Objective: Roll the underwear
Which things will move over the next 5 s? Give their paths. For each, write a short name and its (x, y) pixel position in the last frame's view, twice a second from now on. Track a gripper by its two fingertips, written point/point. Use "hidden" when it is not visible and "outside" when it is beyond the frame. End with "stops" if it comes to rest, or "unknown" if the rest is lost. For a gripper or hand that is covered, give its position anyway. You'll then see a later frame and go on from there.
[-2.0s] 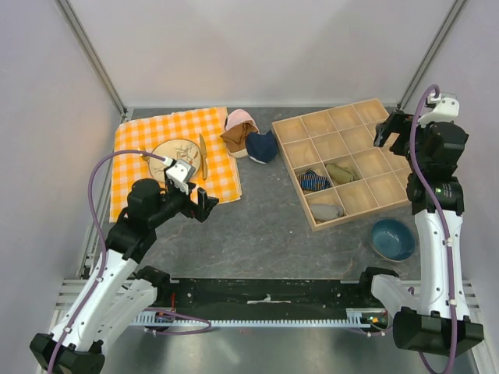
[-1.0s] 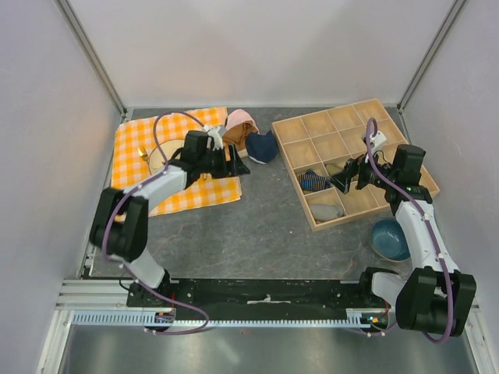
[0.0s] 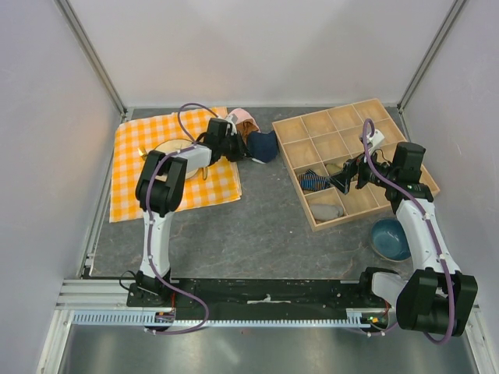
navy underwear with white trim: (262, 146) (251, 149) (233, 172) (232, 218) (232, 236) (232, 234) (233, 233) (235, 232) (244, 225) (251, 219) (251, 219)
robot's left gripper: (253, 157)/(253, 157) (254, 140)/(254, 140) (225, 155)/(225, 155) (229, 204)/(229, 204) (225, 173)/(234, 172) (173, 181)/(197, 185) (161, 182)/(186, 183) (160, 182)/(185, 183) (174, 183)/(196, 187) (209, 202)/(222, 205) (173, 184)/(191, 185)
robot's right gripper: (327, 177)/(344, 164) (327, 177)/(344, 164) (327, 179)/(343, 166) (325, 181)/(340, 166) (314, 191)/(327, 173) (257, 248)/(250, 222) (238, 258)/(231, 241) (242, 241)/(242, 241) (289, 206)/(294, 181) (275, 232)/(274, 209) (232, 242)/(235, 220)

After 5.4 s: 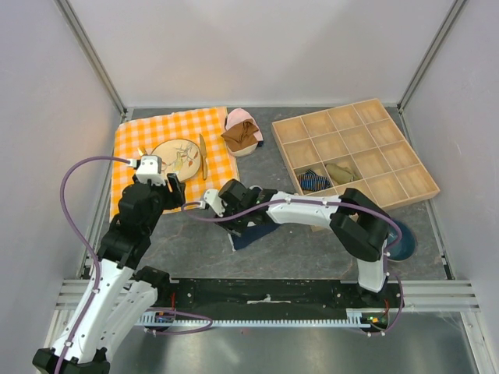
navy underwear with white trim: (251, 219) (254, 219) (257, 218) (260, 222) (263, 226) (263, 228) (261, 229) stops
robot's left gripper: (165, 183)/(184, 183) (165, 183)/(184, 183) (165, 183)/(184, 183) (178, 184)/(196, 186) (210, 202)/(226, 205) (230, 223)/(242, 224) (236, 224)/(239, 224) (225, 225)/(225, 225) (224, 246)/(224, 246) (222, 245)/(225, 243) (220, 217)/(231, 217)
robot's right gripper: (229, 231)/(232, 223) (237, 226)/(237, 226) (248, 232)/(248, 232) (293, 266)/(292, 259) (294, 230)/(296, 217) (288, 236)/(291, 224) (282, 249)/(283, 246) (280, 234)/(280, 234) (288, 233)/(288, 233) (296, 241)/(299, 229) (279, 217)/(281, 199)

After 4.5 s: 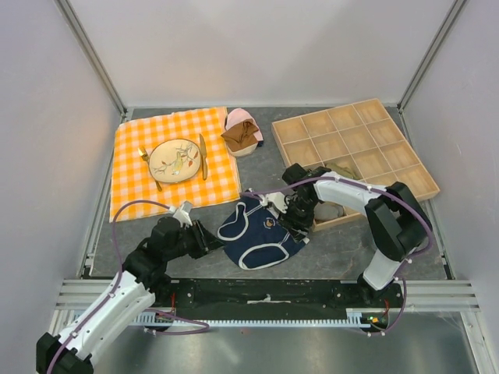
robot's left gripper: (222, 245)/(225, 243) (221, 220)/(230, 220) (212, 200)/(226, 206) (210, 201)/(224, 207) (210, 201)/(224, 207) (212, 202)/(226, 208) (221, 212)/(233, 218) (225, 207)/(237, 212) (233, 196)/(244, 201) (242, 199)/(242, 199) (240, 189)/(240, 189)
robot's right gripper: (297, 241)/(299, 230) (281, 219)/(283, 202) (270, 198)/(272, 181) (263, 196)/(266, 182) (252, 193)/(255, 181) (249, 194)/(250, 192) (248, 191)/(248, 191) (252, 191)/(252, 191) (251, 191)/(251, 191) (253, 190)/(253, 190) (252, 183)/(252, 183)

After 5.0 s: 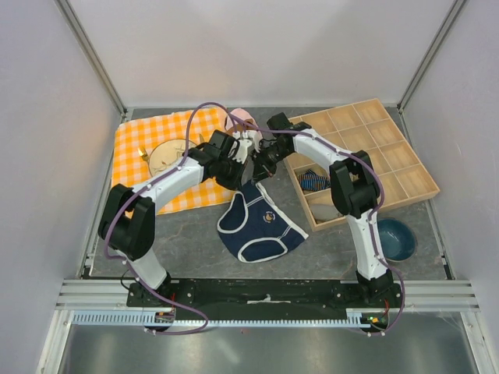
navy underwear with white trim: (260, 224) (260, 224) (261, 231) (264, 234) (266, 235) (269, 238) (273, 244) (275, 248) (279, 255) stops
robot's left gripper: (240, 188)/(240, 188) (244, 189)/(244, 189) (251, 204)/(251, 204) (259, 214)/(259, 214) (265, 211)/(265, 211) (272, 226)/(272, 226) (273, 241)/(273, 241) (278, 251)/(278, 251) (281, 264)/(281, 264) (277, 265)/(282, 267) (262, 236)/(264, 237)
robot's right gripper: (252, 183)/(252, 183) (255, 184)/(255, 184) (269, 205)/(269, 205) (275, 213)/(275, 213) (278, 208)/(278, 208) (290, 220)/(290, 220) (294, 242)/(294, 242) (296, 244)/(296, 244) (303, 263)/(303, 263) (311, 272)/(302, 261) (296, 238)/(296, 236)

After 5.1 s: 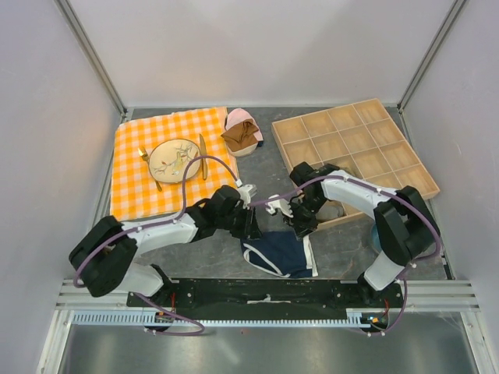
navy underwear with white trim: (280, 253) (277, 244) (271, 230) (266, 224) (264, 221) (264, 222) (264, 224) (261, 222) (258, 216) stops
robot's left gripper: (261, 236)/(262, 237) (252, 246)/(252, 246) (237, 222)/(237, 222) (232, 209)/(236, 209) (220, 194)/(231, 201) (237, 208)/(245, 219) (254, 242)/(257, 255) (254, 243)/(258, 255) (250, 234)/(254, 245) (252, 224)/(259, 239) (267, 216)/(273, 232)
robot's right gripper: (297, 239)/(297, 237) (300, 234)/(300, 234) (283, 208)/(283, 206) (281, 204)/(280, 194) (293, 246)/(285, 230) (289, 239)/(286, 232) (288, 240)/(287, 238) (283, 230)/(282, 228) (279, 216)/(279, 214) stops

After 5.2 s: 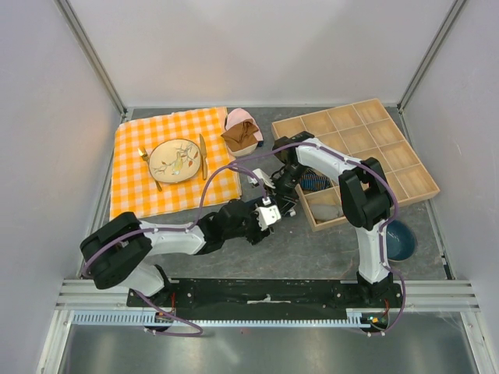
navy underwear with white trim: (257, 215) (257, 217) (261, 231) (260, 233) (258, 232) (257, 233) (256, 233) (255, 234) (254, 233) (251, 230) (249, 227)
robot's left gripper: (267, 216)/(273, 231) (270, 226)/(270, 226) (275, 242)/(275, 242) (273, 239)/(273, 239) (273, 238)/(273, 238) (266, 237)/(266, 237) (264, 237)/(264, 237) (262, 237)/(262, 237) (260, 238)/(260, 238) (259, 234)/(259, 234) (256, 230)/(256, 230)
robot's right gripper: (280, 216)/(279, 215) (280, 221)/(280, 220) (288, 240)/(288, 239) (284, 231)/(281, 224) (285, 229)/(282, 220) (281, 214)/(280, 202) (287, 227)/(282, 212) (284, 235)/(280, 220) (283, 229)/(282, 227) (279, 220)/(279, 220) (273, 210)/(273, 210)

